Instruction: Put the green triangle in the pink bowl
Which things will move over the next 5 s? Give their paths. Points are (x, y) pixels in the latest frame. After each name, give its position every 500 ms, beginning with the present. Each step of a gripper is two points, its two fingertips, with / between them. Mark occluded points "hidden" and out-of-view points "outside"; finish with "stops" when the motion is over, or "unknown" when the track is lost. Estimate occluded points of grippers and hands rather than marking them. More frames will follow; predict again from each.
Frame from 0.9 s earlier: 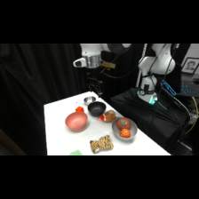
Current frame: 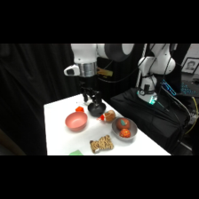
green triangle toy: (76, 157) (76, 157) (76, 157) (76, 157) (76, 157) (76, 157) (76, 157) (75, 156) (74, 151) (72, 147) (70, 136)
black robot gripper: (86, 101)/(98, 107) (78, 113)/(89, 121) (71, 128)/(82, 139) (69, 141)/(77, 152) (72, 152)/(80, 162) (72, 153)/(79, 162) (73, 153)/(78, 162) (73, 153)/(77, 161) (72, 149)/(76, 156) (71, 144)/(74, 150) (69, 134)/(72, 138)

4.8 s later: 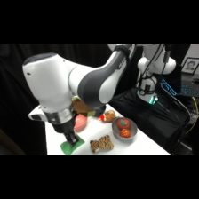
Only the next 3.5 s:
green triangle toy: (72, 144) (68, 124) (68, 117) (71, 115) (74, 115) (75, 117) (76, 120) (77, 123)
black robot gripper: (70, 141)/(73, 146) (67, 122)/(69, 126) (67, 114)/(69, 118) (70, 113)/(71, 116) (72, 112)/(73, 115) (73, 115)/(74, 118) (73, 116)/(74, 120) (72, 114)/(74, 120)

